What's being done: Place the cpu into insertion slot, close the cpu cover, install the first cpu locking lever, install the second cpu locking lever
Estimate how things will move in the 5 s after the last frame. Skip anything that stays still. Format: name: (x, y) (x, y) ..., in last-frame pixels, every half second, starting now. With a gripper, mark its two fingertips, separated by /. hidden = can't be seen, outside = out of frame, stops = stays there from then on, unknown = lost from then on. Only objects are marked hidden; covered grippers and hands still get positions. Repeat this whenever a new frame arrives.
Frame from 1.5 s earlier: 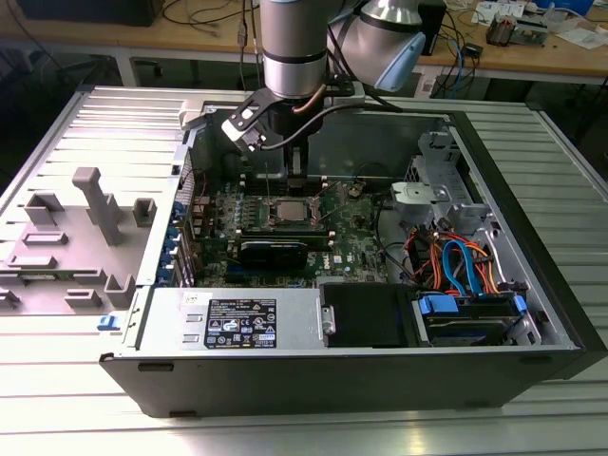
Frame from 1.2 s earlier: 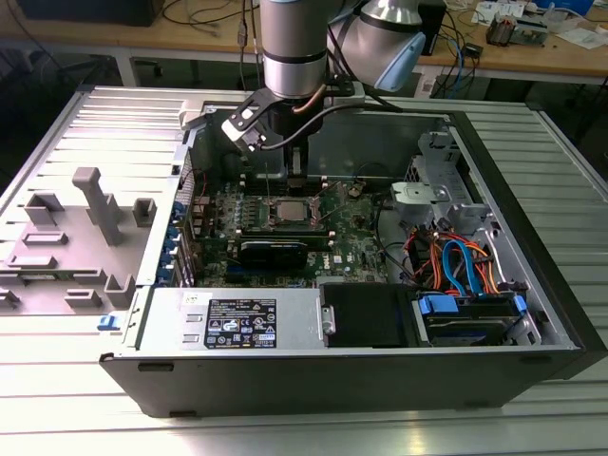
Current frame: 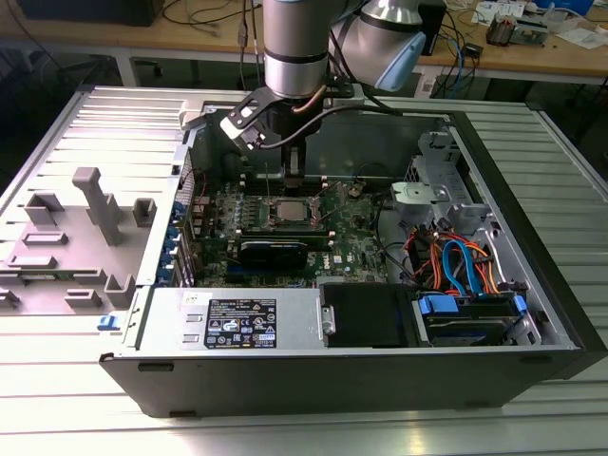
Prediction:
gripper: (292, 195)/(292, 195) (292, 192)/(292, 192) (292, 190)/(292, 189) (292, 189)/(292, 189) (292, 189)/(292, 189) (293, 189)/(293, 189) (295, 189)/(295, 189) (297, 189)/(297, 189) (303, 189)/(303, 189) (311, 189)/(311, 189) (315, 189)/(315, 189)

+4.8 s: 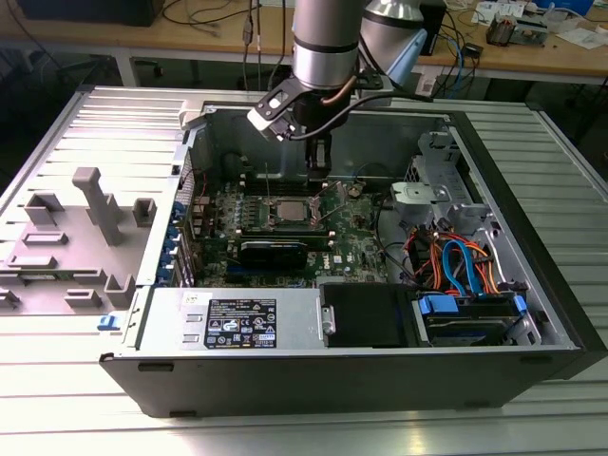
gripper: (314, 189)/(314, 189) (318, 189)/(318, 189) (318, 189)/(318, 189) (318, 188)/(318, 187) (318, 187)/(318, 187) (318, 188)/(318, 185) (318, 187)/(318, 186) (320, 186)/(320, 186) (328, 186)/(328, 186) stops

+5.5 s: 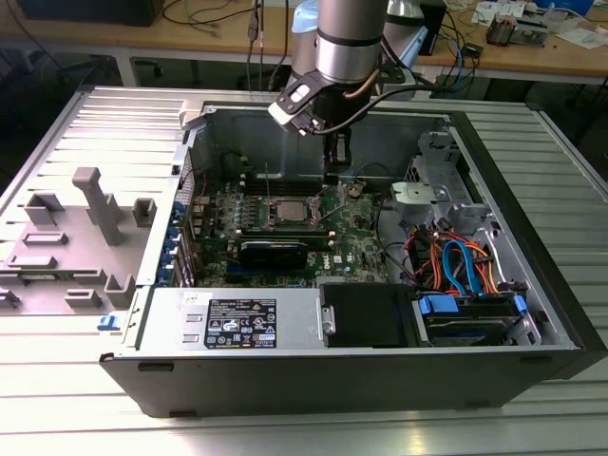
gripper: (331, 183)/(331, 183) (340, 182)/(340, 181) (347, 181)/(347, 181) (351, 181)/(351, 181) (351, 181)/(351, 181) (351, 181)/(351, 181) (353, 181)/(353, 181) (355, 185)/(355, 185) (354, 191)/(354, 190) (352, 193)/(352, 193) (346, 193)/(346, 193)

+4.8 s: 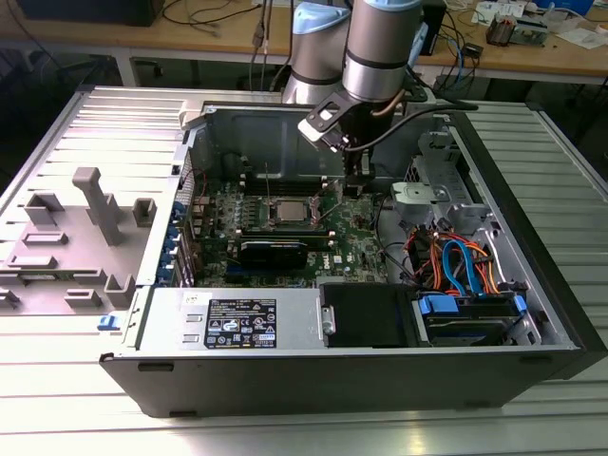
metal CPU socket cover: (327, 199) (323, 198) (320, 197) (316, 197) (316, 197) (316, 197) (315, 197) (313, 197) (304, 203) (294, 209) (293, 210)
gripper: (349, 194)/(349, 193) (343, 193)/(343, 193) (330, 193)/(330, 193) (329, 193)/(329, 193) (328, 193)/(328, 193) (328, 193)/(328, 193) (327, 193)/(327, 193) (323, 193)/(323, 193) (322, 193)/(321, 193) (311, 194)/(311, 194) (296, 195)/(296, 195)

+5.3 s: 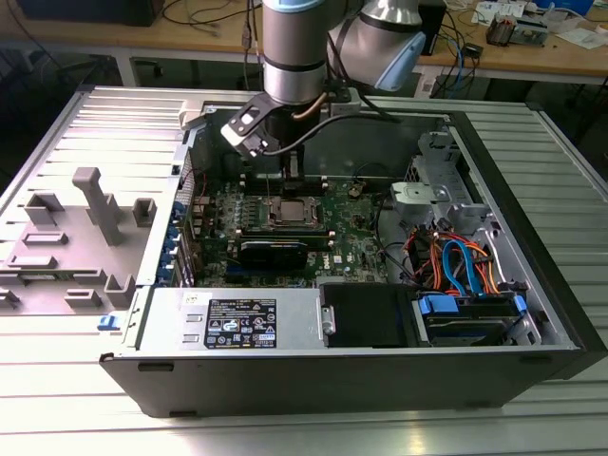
gripper: (290, 196)/(290, 196) (282, 197)/(282, 197) (280, 203)/(279, 203) (278, 209)/(278, 209) (277, 213)/(277, 213) (277, 209)/(277, 209) (283, 209)/(283, 209) (293, 209)/(293, 208) stops

